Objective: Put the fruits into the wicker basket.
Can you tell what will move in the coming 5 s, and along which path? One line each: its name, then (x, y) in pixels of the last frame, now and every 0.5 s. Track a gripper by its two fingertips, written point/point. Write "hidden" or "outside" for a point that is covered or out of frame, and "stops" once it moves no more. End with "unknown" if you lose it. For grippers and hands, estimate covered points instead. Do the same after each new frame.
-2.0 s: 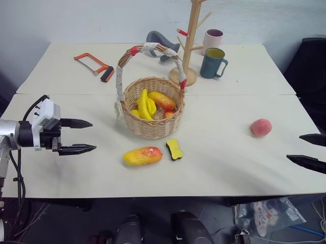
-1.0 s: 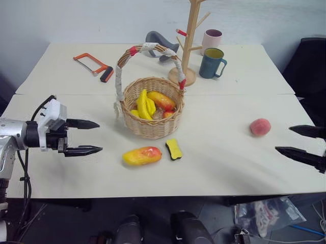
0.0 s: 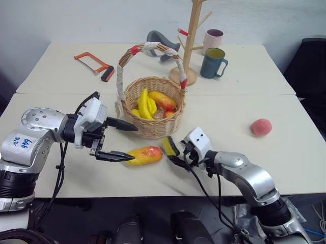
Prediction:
yellow and black eraser: (171, 147) (189, 144) (215, 138) (268, 142) (287, 147) (300, 151) (302, 154) stops
yellow-red mango: (143, 156) (144, 156) (147, 156) (145, 156) (142, 157) (144, 157) (148, 158) (149, 161) (138, 162) (149, 152) (154, 149)
left gripper: (138, 130)/(135, 158) (143, 128)/(141, 156) (149, 126)/(146, 155) (147, 132)/(144, 160) (140, 140)/(136, 166) (138, 149)/(136, 171) (139, 154)/(138, 167) (138, 153)/(137, 160) (138, 142)/(138, 166) (146, 146)/(137, 170) (158, 140)/(151, 162)
right gripper: (177, 142)/(167, 156) (194, 144)/(190, 149) (220, 138)/(218, 142) (276, 135)/(267, 143) (297, 127)/(280, 140) (258, 120)/(250, 150) (231, 114)/(226, 147) (233, 116)/(226, 147) (232, 118)/(226, 150) (231, 118)/(225, 149) (229, 124)/(222, 155)

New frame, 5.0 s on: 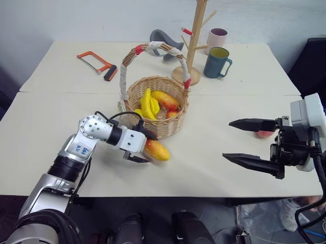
yellow and black eraser: (303, 155) (301, 154) (304, 156) (304, 156) (302, 154) (300, 152) (295, 150) (301, 151) (301, 149) (298, 147) (298, 147)
yellow-red mango: (154, 149) (153, 140) (162, 87) (161, 106) (162, 109) (160, 109) (155, 110) (158, 109) (158, 107) (155, 108) (177, 109)
pink peach: (265, 129) (264, 128) (267, 129) (266, 129) (264, 128) (255, 125) (219, 115) (171, 95) (154, 89) (150, 89) (174, 90)
wicker basket: (156, 101) (155, 101) (157, 101) (157, 101) (155, 101) (152, 101) (147, 101) (150, 99) (150, 98) (147, 98) (171, 99)
left gripper: (158, 140)/(151, 162) (154, 133)/(151, 145) (154, 77)/(162, 91) (153, 82)/(162, 105) (161, 89)/(157, 122) (157, 96)/(156, 128) (126, 95)/(131, 121) (117, 93)/(124, 119) (117, 92)/(124, 117) (124, 86)/(132, 112) (131, 84)/(139, 110)
right gripper: (229, 124)/(222, 155) (229, 120)/(223, 151) (231, 116)/(224, 147) (248, 115)/(235, 140) (289, 123)/(268, 132) (257, 117)/(243, 122) (218, 104)/(206, 116) (172, 87)/(158, 97) (175, 82)/(159, 97) (178, 82)/(166, 90) (204, 89)/(193, 93)

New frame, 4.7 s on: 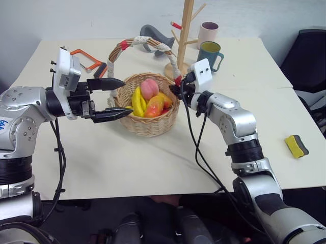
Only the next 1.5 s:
yellow and black eraser: (297, 146) (299, 148) (302, 149) (305, 151)
yellow-red mango: (154, 108) (191, 111) (228, 113) (252, 115)
pink peach: (149, 89) (190, 91) (232, 94) (258, 96)
wicker basket: (147, 98) (188, 100) (229, 101) (255, 103)
left gripper: (126, 84)/(133, 110) (135, 84)/(142, 110) (145, 85)/(151, 110) (149, 84)/(154, 109)
right gripper: (174, 85)/(169, 87) (223, 93)/(210, 97) (272, 100)/(251, 107) (320, 113)/(291, 121)

